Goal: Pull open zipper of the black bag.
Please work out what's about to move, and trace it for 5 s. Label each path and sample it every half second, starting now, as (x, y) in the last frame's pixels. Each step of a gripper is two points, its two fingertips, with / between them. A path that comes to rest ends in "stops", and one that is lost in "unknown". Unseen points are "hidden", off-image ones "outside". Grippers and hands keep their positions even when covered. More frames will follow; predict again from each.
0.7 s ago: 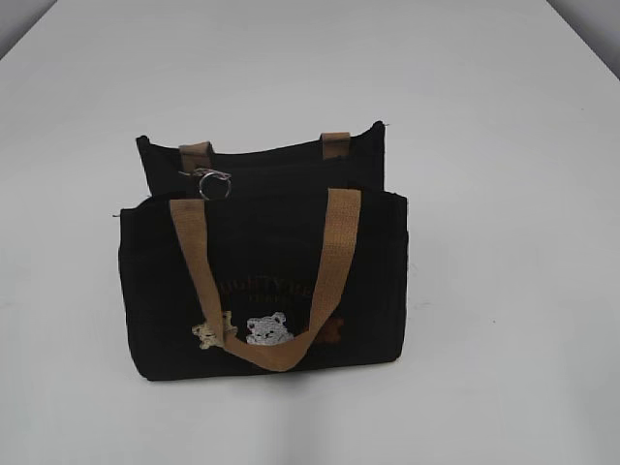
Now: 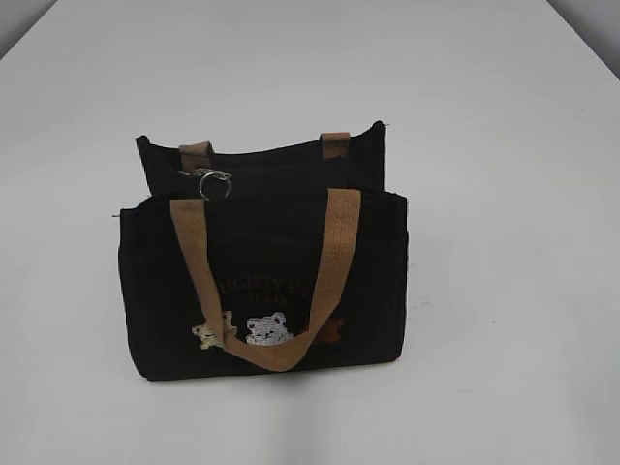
black tote bag with brown handles: (263, 258) (263, 258) (263, 258) (263, 258) (267, 252) (271, 245) (275, 240) (278, 238) (277, 239) (275, 239) (272, 240)
metal ring zipper pull: (212, 183) (212, 183) (212, 183) (212, 183) (219, 180) (226, 176) (233, 172) (241, 168) (245, 169) (243, 172) (240, 175)
robot's left gripper: outside outside outside (92, 150)/(128, 127) (175, 190)/(205, 175) (201, 133)/(201, 133) (203, 128)/(203, 128) (198, 120)/(198, 120) (198, 120)/(198, 120) (187, 129)/(187, 129) (188, 127)/(188, 127)
robot's right gripper: outside outside outside outside (573, 193)/outside (415, 133)/(455, 95) (258, 141)/(284, 108) (248, 181)/(266, 142) (253, 191)/(266, 161) (299, 157)/(299, 157) (279, 168)/(284, 159)

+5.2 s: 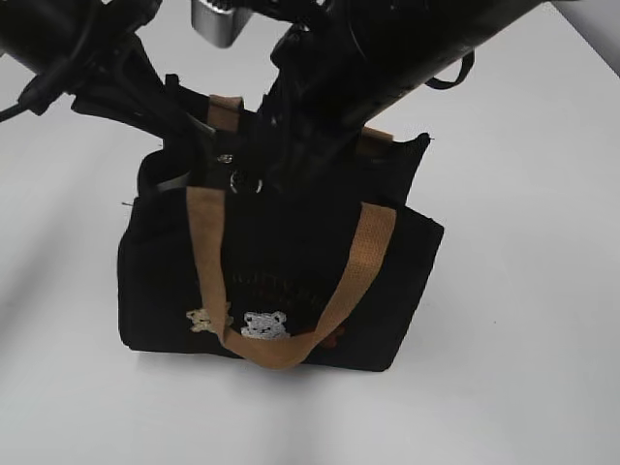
black tote bag with brown handles: (274, 240) (273, 239) (274, 240) (274, 240) (273, 241) (271, 241) (267, 243) (258, 249) (248, 256) stops
metal ring zipper pull: (242, 176) (242, 180) (249, 182) (303, 171) (403, 176) (396, 189) (388, 191) (372, 190) (355, 189) stops
robot's left gripper: (190, 126)/(190, 126) (192, 125)/(192, 125) (192, 126)/(192, 126) (192, 125)/(192, 125) (182, 131)/(182, 131) (180, 130)/(180, 130) (180, 130)/(180, 130) (67, 98)/(107, 92) outside outside outside
robot's right gripper: (242, 171)/(257, 138) (241, 195)/(253, 164) (259, 190)/(259, 190) (305, 145)/(305, 145) (424, 167)/(424, 167) (479, 182)/(479, 182) (445, 183)/(457, 174) (504, 184)/(537, 168) outside outside outside

